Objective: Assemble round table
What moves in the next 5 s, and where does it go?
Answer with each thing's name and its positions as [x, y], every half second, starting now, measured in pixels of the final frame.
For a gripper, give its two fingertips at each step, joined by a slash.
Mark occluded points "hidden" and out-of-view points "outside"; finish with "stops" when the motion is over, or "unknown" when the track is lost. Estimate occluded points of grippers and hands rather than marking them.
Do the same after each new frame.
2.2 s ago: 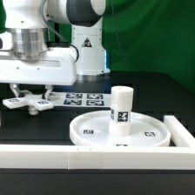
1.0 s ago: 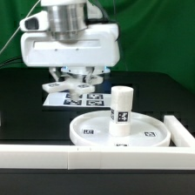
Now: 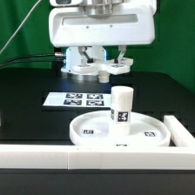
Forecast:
white cross-shaped table base: [103, 68] [112, 66] [119, 66] [123, 70] [125, 73] [124, 77] [123, 81] [118, 84] [116, 85] [116, 84] [120, 85]
white cylindrical table leg: [122, 108] [122, 108] [122, 108] [122, 108] [122, 108] [122, 108] [121, 108] [117, 108] [115, 108] [115, 108] [119, 109]
white round tabletop: [120, 133] [120, 133] [120, 133] [120, 133] [120, 133] [120, 133] [119, 132] [116, 132] [114, 133] [114, 134] [118, 134]
gripper: [91, 69]/[112, 68] [94, 68]/[116, 67] [113, 66]/[136, 65] [112, 69]/[135, 68] [112, 72]/[135, 71] [113, 75]/[136, 74] [110, 81]/[133, 80] [107, 85]/[130, 84] [104, 85]/[128, 85] [104, 85]/[127, 85] [110, 85]/[131, 87]

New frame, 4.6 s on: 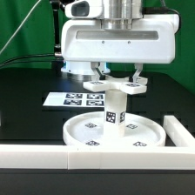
white cross-shaped table base: [116, 84] [121, 85] [123, 85] stops
white cylindrical table leg: [115, 108] [120, 109] [122, 109] stops
white round tabletop: [114, 134] [119, 134] [121, 134] stops
gripper: [105, 85]/[128, 86] [111, 85]/[131, 87] [120, 85]/[128, 88] [125, 85]/[123, 89] [125, 81]/[122, 87] [126, 73]/[128, 77] [117, 72]/[142, 73] [111, 74]/[145, 74] [113, 74]/[148, 72] [113, 76]/[143, 73] [121, 76]/[136, 73]

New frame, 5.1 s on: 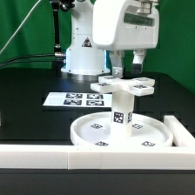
gripper: [121, 76]/[134, 73] [123, 77]/[128, 73] [121, 83]/[126, 78] [121, 88]/[126, 82] [119, 87]/[124, 83] [114, 87]/[128, 84] [112, 85]/[134, 85] [112, 84]/[135, 86] [113, 83]/[132, 87] [118, 83]/[129, 88] [122, 83]/[126, 88]

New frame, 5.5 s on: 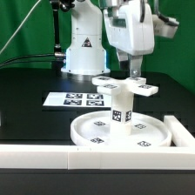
gripper: [125, 71]/[134, 77] [120, 71]/[140, 75] [118, 74]/[151, 76] [116, 76]/[151, 76] [117, 79]/[145, 75] [117, 79]/[138, 74] [121, 80]/[126, 74] [122, 80]/[119, 74] [127, 84]/[120, 77] [127, 87]/[120, 79] [125, 89]/[120, 82]

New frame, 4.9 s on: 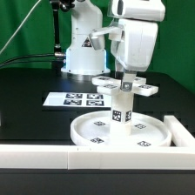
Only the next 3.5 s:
white cross-shaped table base: [123, 86] [120, 86] [117, 86] [121, 85] [124, 85] stops
white cylindrical table leg: [122, 108] [119, 108] [116, 108] [120, 107] [122, 106] stops
white round tabletop: [121, 132] [118, 132] [115, 132] [119, 131] [120, 130] stops
gripper: [126, 89]/[120, 81] [124, 88]/[120, 83] [115, 88]/[120, 83] [111, 86]/[128, 84] [114, 84]/[135, 84] [113, 83]/[135, 85] [113, 83]/[133, 86] [112, 83]/[135, 88]

